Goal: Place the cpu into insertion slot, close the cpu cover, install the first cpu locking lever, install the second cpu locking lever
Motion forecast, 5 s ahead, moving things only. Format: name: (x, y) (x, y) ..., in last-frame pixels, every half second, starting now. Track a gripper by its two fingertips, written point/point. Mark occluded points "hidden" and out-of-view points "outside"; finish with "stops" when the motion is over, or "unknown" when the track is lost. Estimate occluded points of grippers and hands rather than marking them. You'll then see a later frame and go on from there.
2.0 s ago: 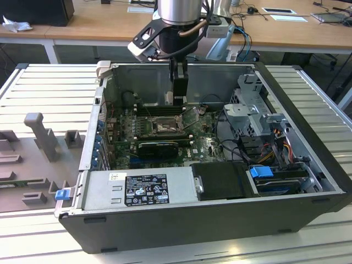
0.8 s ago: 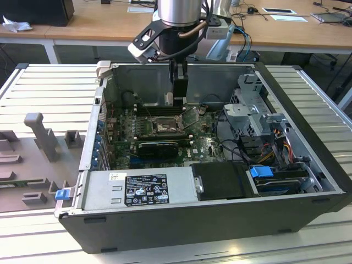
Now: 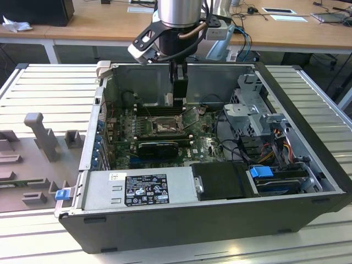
silver CPU chip: (176, 100) (176, 100) (175, 101) (175, 102) (175, 104) (175, 106) (175, 106) (174, 107) (173, 108) stops
gripper: (178, 107)/(176, 96) (178, 108)/(176, 96) (177, 108)/(176, 96) (177, 109)/(176, 97) (177, 111)/(176, 99) (177, 112)/(175, 101) (176, 113)/(175, 102) (176, 114)/(175, 103) (175, 115)/(174, 103) stops

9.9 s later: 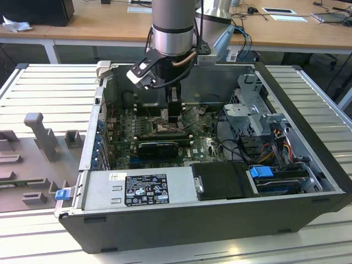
silver CPU chip: (171, 116) (171, 116) (171, 117) (171, 117) (171, 117) (170, 117) (170, 118) (170, 119) (169, 120) (169, 121) (167, 122)
gripper: (173, 123)/(172, 111) (173, 123)/(172, 112) (173, 124)/(172, 112) (172, 123)/(171, 112) (172, 124)/(171, 112) (171, 123)/(171, 112) (171, 124)/(170, 113) (171, 125)/(170, 114) (171, 126)/(170, 115) (169, 128)/(169, 117) (168, 130)/(166, 119)

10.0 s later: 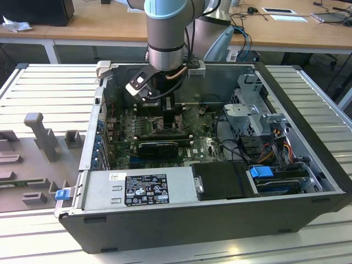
gripper: (168, 129)/(167, 117) (168, 125)/(167, 119) (168, 121)/(168, 120) (168, 120)/(168, 118) (170, 119)/(170, 118) (170, 119)/(170, 117) (170, 118)/(170, 117) (170, 118)/(170, 117) (171, 117)/(170, 116) (172, 117)/(172, 116) (173, 113)/(173, 111)

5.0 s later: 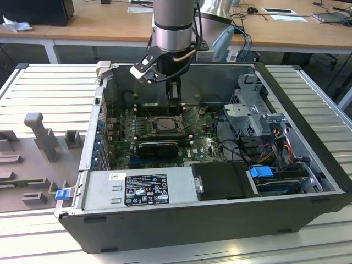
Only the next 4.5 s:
gripper: (173, 113)/(173, 111) (180, 112)/(179, 111) (188, 112)/(188, 111) (197, 112)/(197, 111) (204, 112)/(204, 111) (206, 115)/(205, 114) (202, 114)/(201, 113) (199, 114)/(199, 113) (196, 114)/(196, 113) (195, 115)/(194, 113)

